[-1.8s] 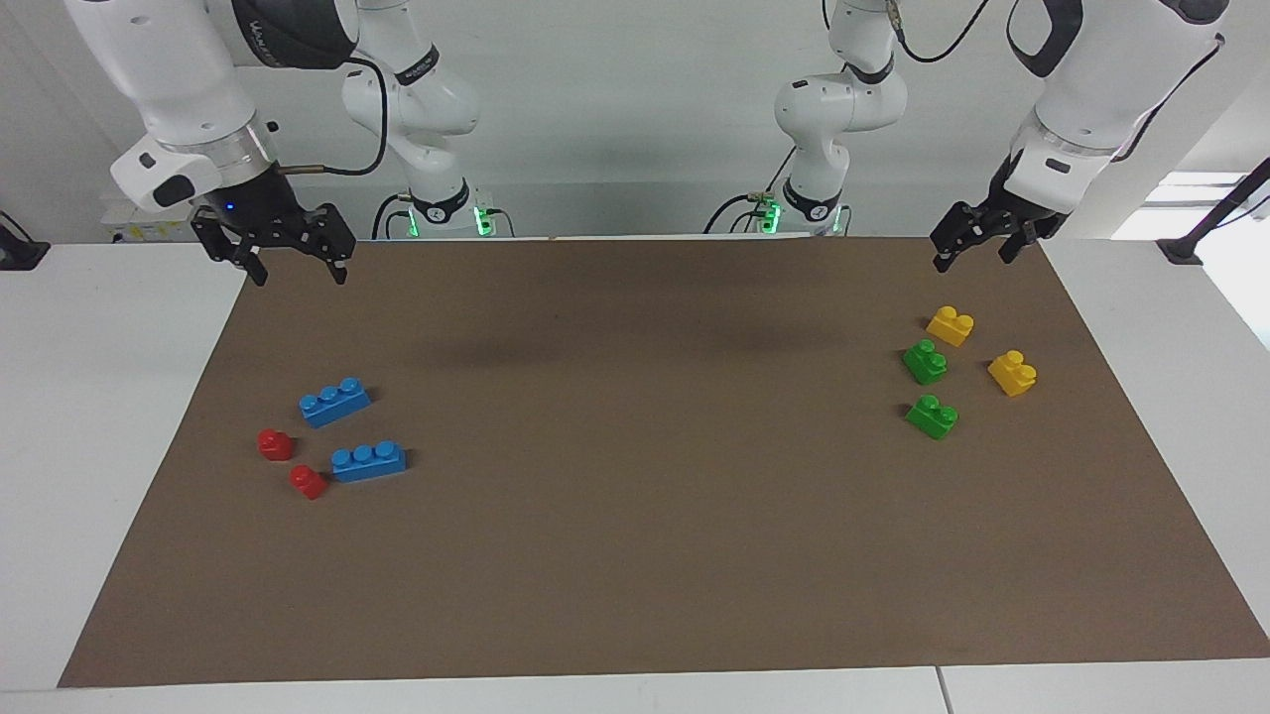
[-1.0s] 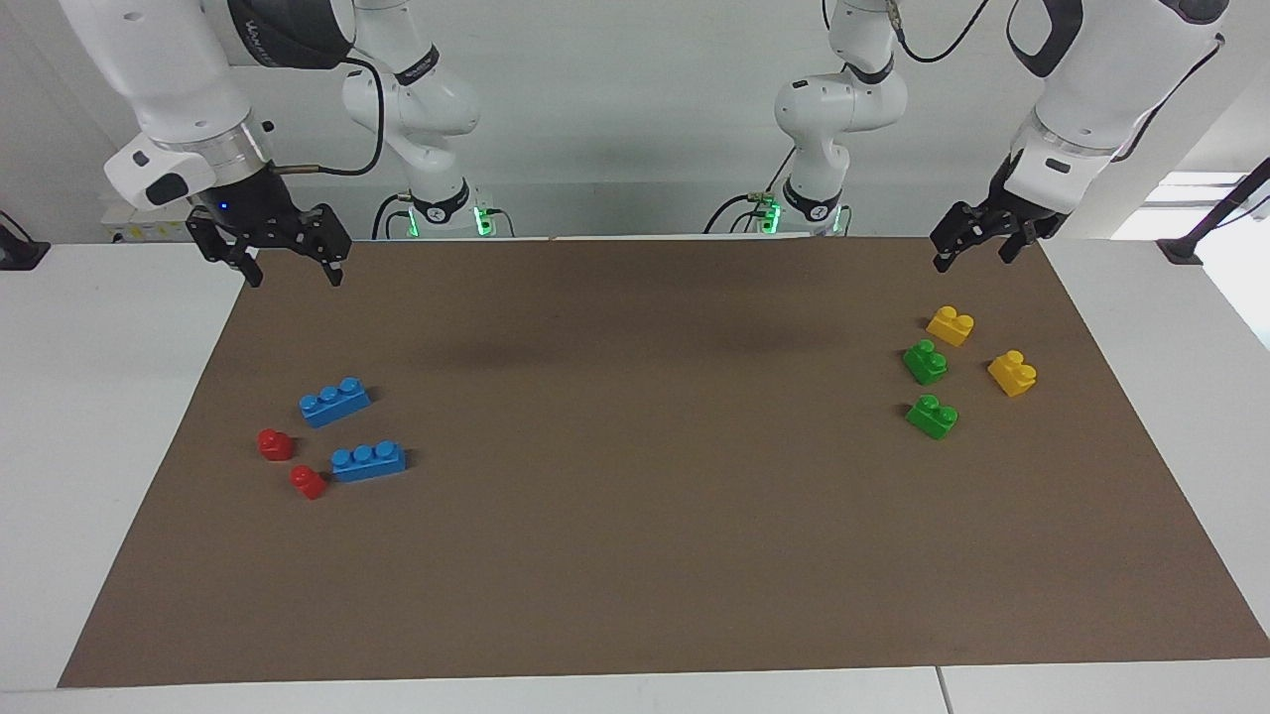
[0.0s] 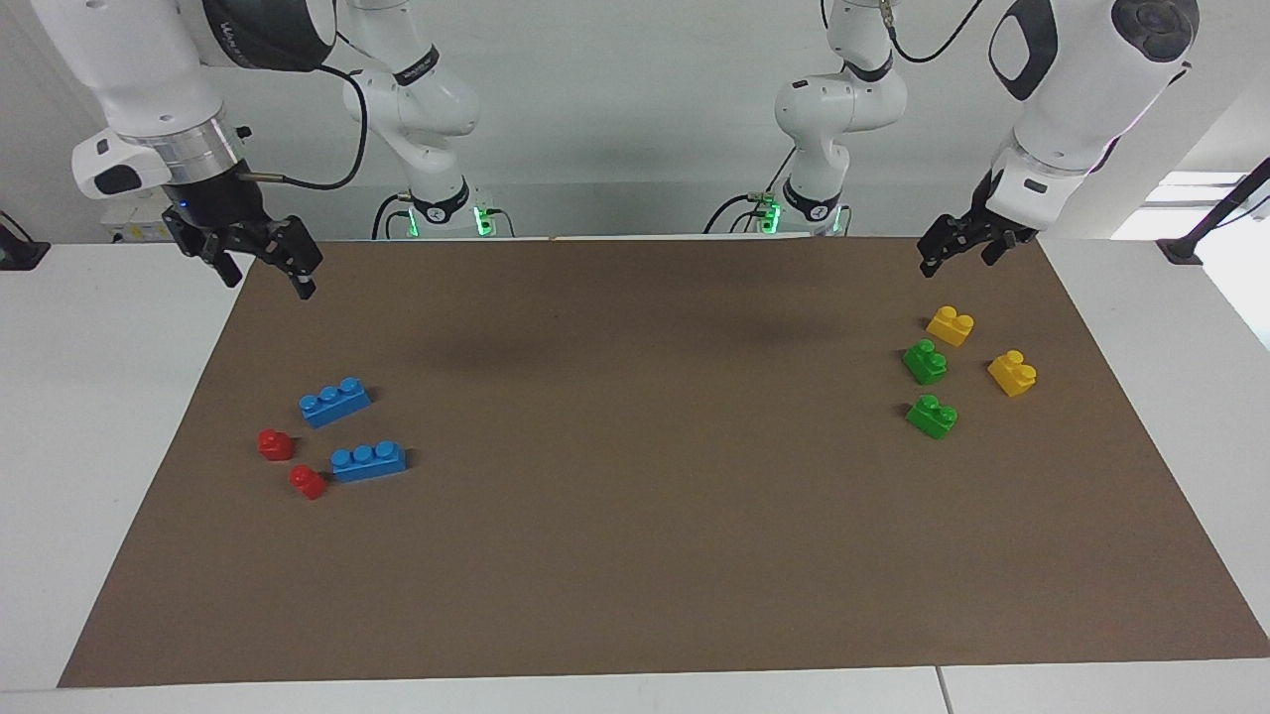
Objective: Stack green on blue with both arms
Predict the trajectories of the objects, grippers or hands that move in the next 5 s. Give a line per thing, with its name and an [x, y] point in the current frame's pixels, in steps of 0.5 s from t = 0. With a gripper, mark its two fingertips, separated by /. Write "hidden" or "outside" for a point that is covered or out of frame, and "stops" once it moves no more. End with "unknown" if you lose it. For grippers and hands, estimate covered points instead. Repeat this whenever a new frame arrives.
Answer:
robot's left gripper: [931, 271]/[987, 259] [936, 278]/[985, 260] [928, 295]/[972, 274] [927, 315]/[964, 289] [928, 347]/[953, 314] [926, 381]/[947, 347] [929, 406]/[949, 372] [935, 419]/[954, 385] [934, 427]/[951, 392] [929, 434]/[945, 399] [930, 438]/[945, 403]
robot's right gripper: [238, 283]/[306, 294] [253, 275]/[297, 306] [284, 298]/[299, 340] [304, 368]/[306, 413] [313, 393]/[313, 441] [324, 407]/[326, 454] [328, 425]/[330, 472] [335, 439]/[336, 485] [342, 440]/[344, 485] [347, 445]/[348, 487] [349, 458]/[351, 476]

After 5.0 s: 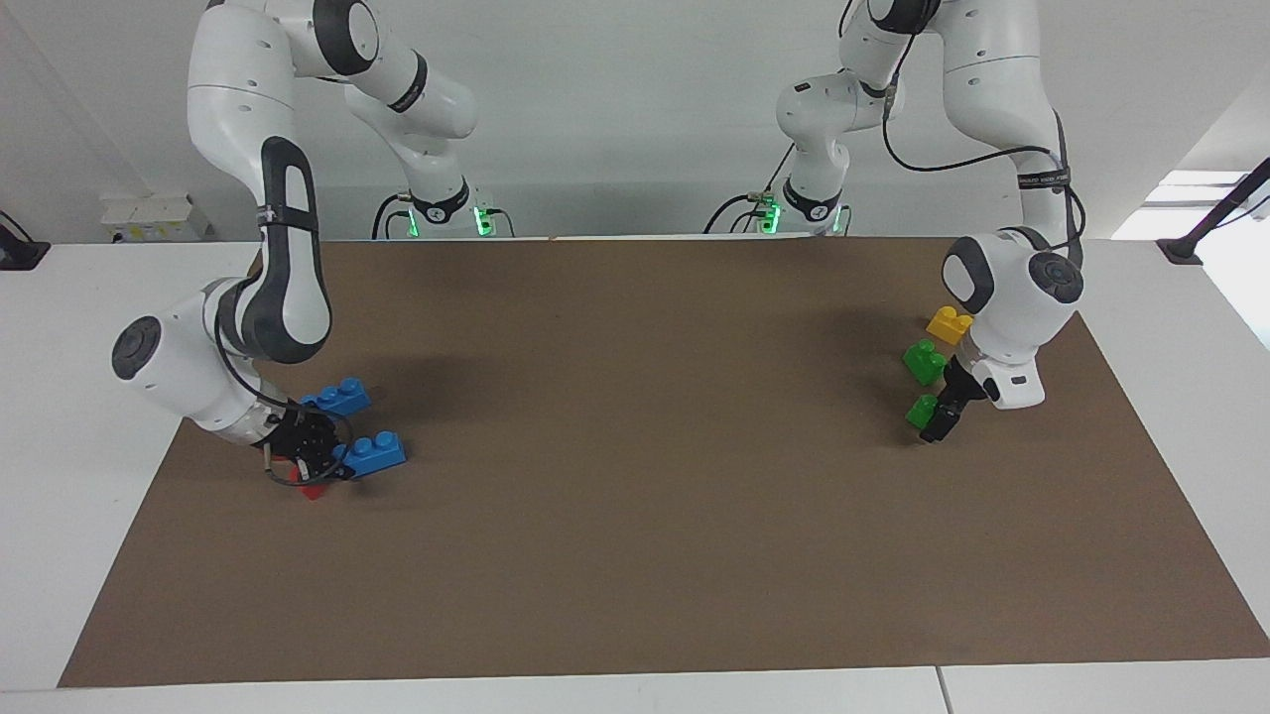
long blue brick: [369, 456] [398, 431] [538, 421] [604, 414] [652, 409] [646, 414] stops
green brick: [929, 415] [931, 413] [929, 411] [907, 398] [870, 381] [777, 346] [711, 339] [671, 346] [656, 365] [646, 377] [645, 382]
robot's left gripper: [930, 438]/[945, 403] [933, 433]/[941, 413] [934, 431]/[939, 418] [926, 433]/[928, 417] [881, 399]/[880, 382] [788, 366]/[786, 349] [713, 350]/[711, 333] [682, 367]/[680, 351] [665, 385]/[662, 369] [657, 397]/[655, 381] [655, 401]/[653, 386]
robot's right gripper: [349, 458]/[351, 476] [375, 433]/[376, 453] [513, 420]/[513, 441] [614, 404]/[614, 423] [629, 403]/[628, 421] [625, 410]/[624, 427] stops

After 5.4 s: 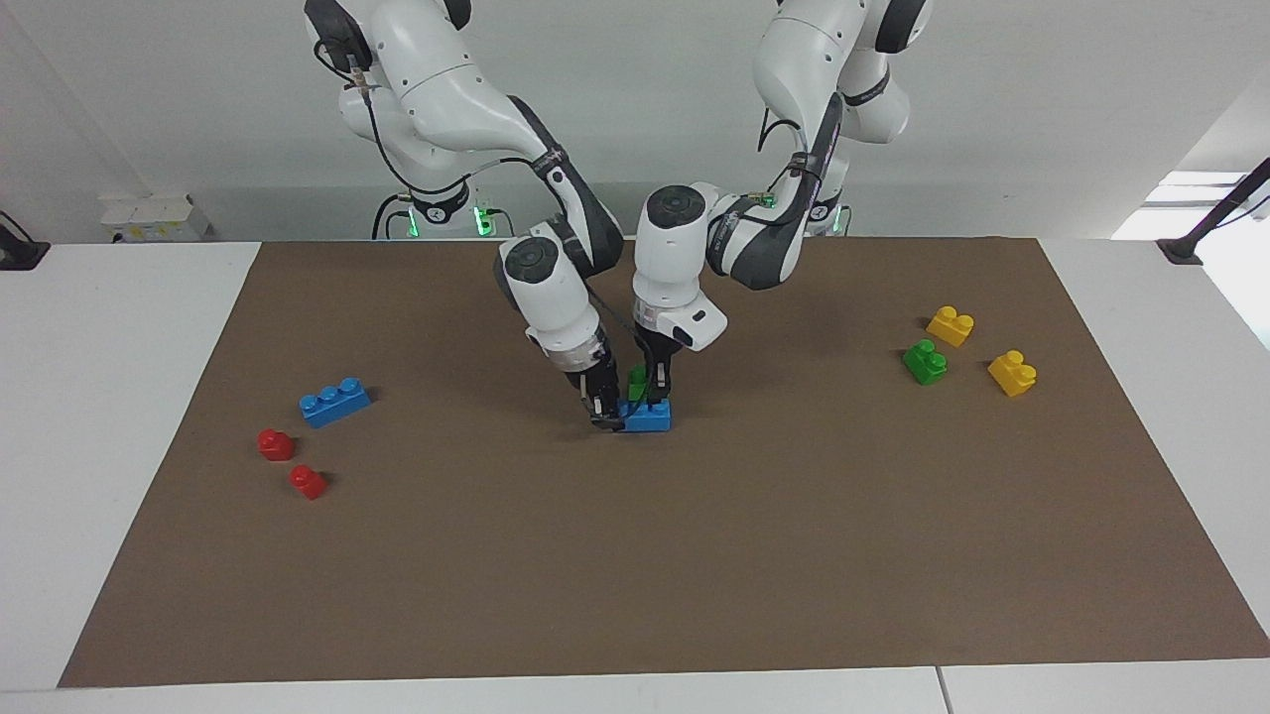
robot's left gripper: [654, 404]/[652, 388] [655, 407]/[653, 391] [658, 418]/[656, 402] [658, 420]/[655, 404] [673, 434]/[665, 392] [692, 430]/[681, 388] [724, 430]/[708, 388] [786, 448]/[771, 403] [851, 458]/[844, 412] [887, 457]/[901, 415] [912, 430]/[958, 405]
robot's right gripper: [620, 413]/[620, 428] [620, 413]/[620, 429] [619, 413]/[620, 429] [619, 413]/[620, 428] [619, 413]/[620, 429] [611, 414]/[610, 437] [609, 403]/[608, 443] [580, 404]/[574, 448] [508, 388]/[515, 431] [391, 370]/[427, 397] [292, 320]/[352, 328]

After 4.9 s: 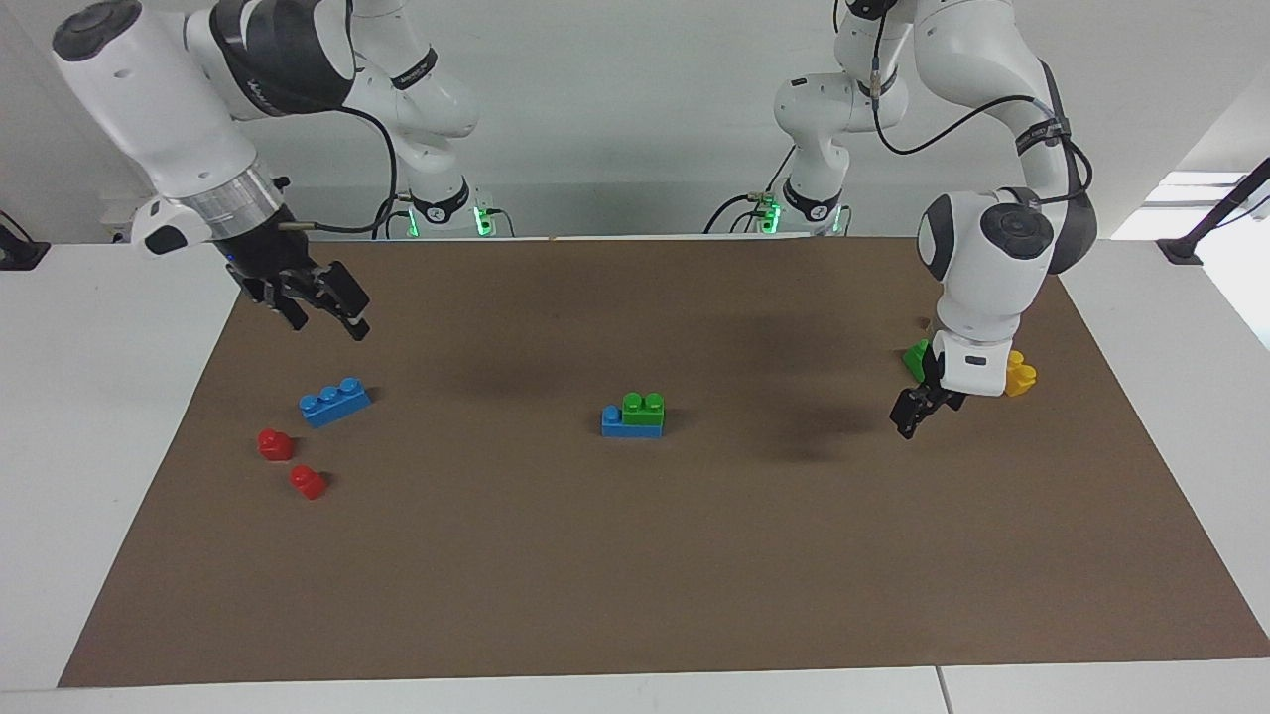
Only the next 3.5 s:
robot's left gripper: [909, 434]/[953, 407] [931, 397]/[993, 387] [930, 352]/[995, 350] [932, 312]/[993, 303] [941, 291]/[1004, 283] [933, 280]/[996, 272] [942, 261]/[1003, 252] [942, 264]/[1003, 256]
robot's right gripper: [303, 326]/[361, 335] [253, 283]/[324, 287] [248, 282]/[319, 287] stops

